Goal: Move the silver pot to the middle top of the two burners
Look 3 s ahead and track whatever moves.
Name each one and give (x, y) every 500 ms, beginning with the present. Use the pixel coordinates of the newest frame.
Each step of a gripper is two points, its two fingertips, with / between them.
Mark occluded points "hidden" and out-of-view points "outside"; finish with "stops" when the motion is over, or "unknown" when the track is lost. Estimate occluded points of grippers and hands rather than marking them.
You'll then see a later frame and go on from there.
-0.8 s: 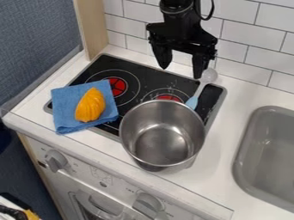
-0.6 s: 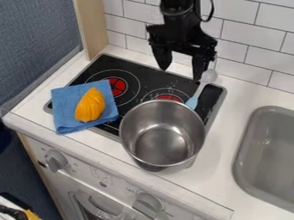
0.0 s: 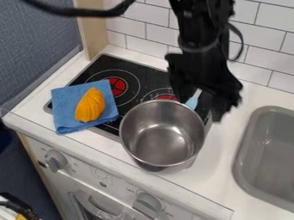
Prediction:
silver pot: (162, 136) (163, 136) (167, 138) (171, 118) (166, 79) (153, 65) (147, 71)
black robot gripper: (183, 102)/(216, 121) (179, 142)/(211, 164) (188, 158)/(205, 173) (196, 137)/(205, 144) (193, 88)/(199, 90) (178, 71)/(182, 73) (167, 78)/(175, 82)

